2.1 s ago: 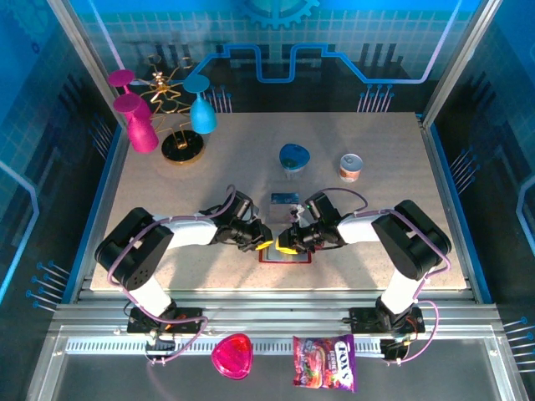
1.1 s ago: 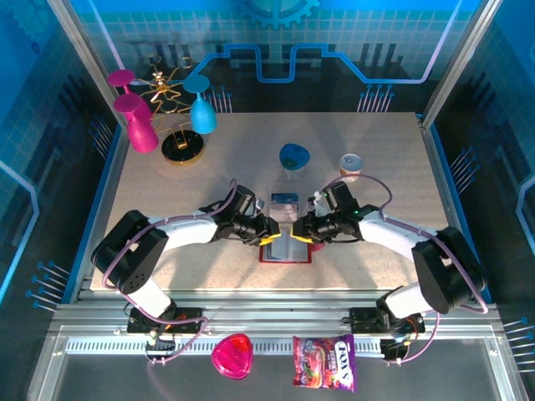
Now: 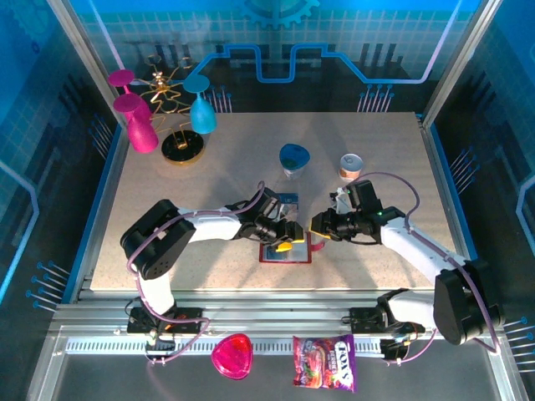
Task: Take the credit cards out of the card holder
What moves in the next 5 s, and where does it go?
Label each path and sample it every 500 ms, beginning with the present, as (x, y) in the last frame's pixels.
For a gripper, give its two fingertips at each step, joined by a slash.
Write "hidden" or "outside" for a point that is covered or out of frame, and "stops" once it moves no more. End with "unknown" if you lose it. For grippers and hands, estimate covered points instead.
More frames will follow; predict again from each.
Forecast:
robot's left gripper: (292, 247)/(303, 241) (288, 240)/(299, 235) (270, 240)/(277, 236) (266, 244)/(272, 240) (267, 244)/(272, 240) (268, 246)/(271, 244) stops
robot's right gripper: (310, 228)/(315, 231) (309, 231)/(312, 233) (291, 245)/(292, 246) (286, 248)/(287, 248) (286, 248)/(288, 249) (282, 240)/(286, 242) (279, 240)/(284, 242) (279, 244)/(284, 246) stops

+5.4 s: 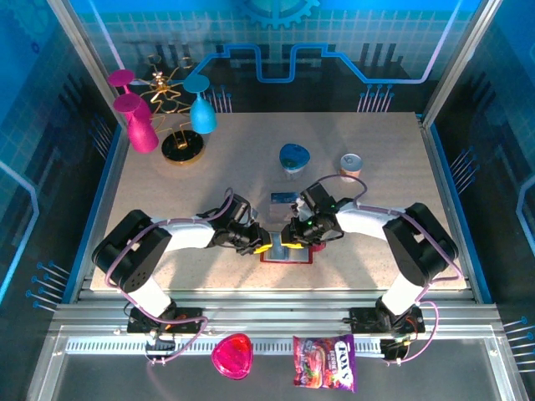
blue credit card: (278, 246) (279, 246) (279, 246) (280, 246) (280, 246) (281, 246) (286, 246) (292, 246) stops
robot's right gripper: (282, 243)/(288, 245) (284, 242)/(289, 244) (284, 245)/(289, 247) (284, 246)/(289, 248) (285, 246)/(288, 247) (287, 246)/(288, 247) (293, 244)/(294, 245) (300, 245)/(301, 246) (302, 244)/(303, 245) (301, 244)/(304, 245) (294, 244)/(297, 245)

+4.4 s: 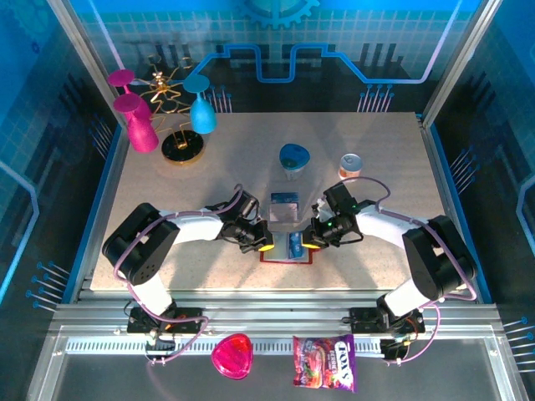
blue credit card: (296, 245) (293, 246) (292, 246) (292, 242) (292, 231) (288, 215) (284, 200) (284, 192) stops
robot's left gripper: (272, 246)/(272, 246) (270, 247)/(272, 246) (267, 247)/(270, 245) (266, 243)/(269, 242) (259, 241)/(262, 240) (257, 243)/(260, 241) (254, 243)/(257, 242) (252, 244)/(254, 242) stops
robot's right gripper: (303, 244)/(304, 244) (294, 245)/(297, 246) (295, 244)/(297, 245) (296, 243)/(296, 243) (298, 232)/(298, 232) (303, 220)/(303, 220) (299, 202)/(299, 202) (289, 190)/(289, 190) stops

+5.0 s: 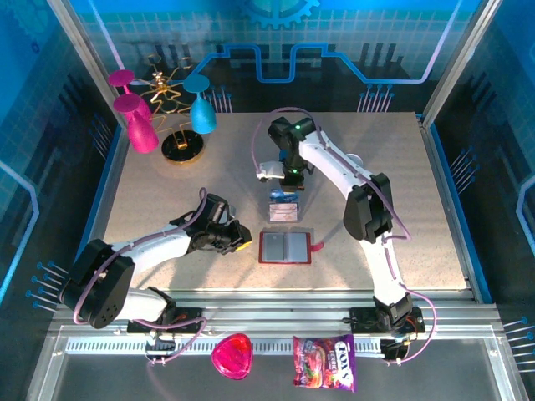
robot's left gripper: (249, 242)/(251, 240) (248, 243)/(250, 241) (248, 244)/(250, 242) (252, 242)/(253, 242) (260, 243)/(261, 243) (263, 245)/(263, 245) (263, 242)/(263, 242) (261, 247)/(261, 247) stops
robot's right gripper: (287, 191)/(287, 191) (288, 198)/(288, 198) (289, 200)/(289, 196) (292, 199)/(293, 197) (292, 209)/(292, 209) (285, 230)/(285, 230) (271, 240)/(274, 241) (270, 243)/(273, 244) (269, 247)/(275, 248) (271, 248)/(277, 249) (274, 248)/(280, 249)

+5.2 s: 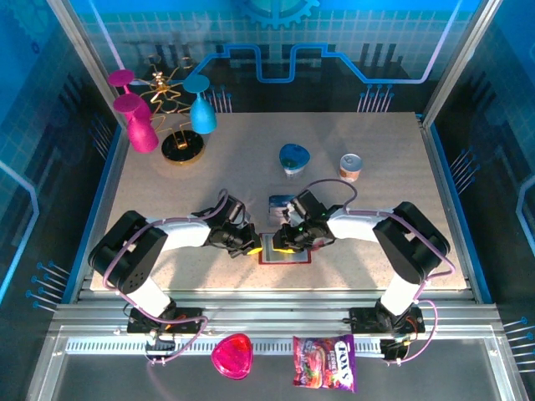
robot's left gripper: (261, 249)/(261, 249) (262, 245)/(267, 243) (266, 248)/(270, 246) (270, 247)/(272, 245) (271, 246)/(274, 245) (273, 243)/(277, 240) (283, 240)/(288, 238) (291, 244)/(296, 241) (292, 245)/(301, 240) stops
robot's right gripper: (274, 248)/(280, 249) (276, 247)/(281, 249) (277, 247)/(281, 249) (277, 247)/(281, 249) (277, 246)/(281, 248) (285, 236)/(290, 239) (298, 229)/(302, 232) (304, 231)/(308, 234) stops

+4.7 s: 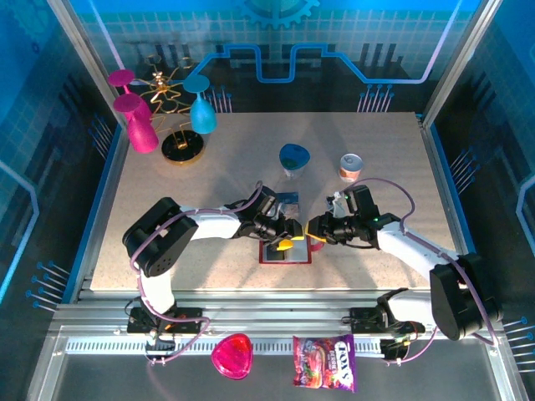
robot's left gripper: (293, 245)/(303, 238) (287, 245)/(297, 238) (276, 246)/(285, 239) (271, 247)/(276, 243) (270, 248)/(272, 247) (269, 250)/(270, 249) stops
robot's right gripper: (306, 231)/(311, 234) (304, 234)/(308, 237) (289, 240)/(295, 243) (281, 243)/(286, 245) stops

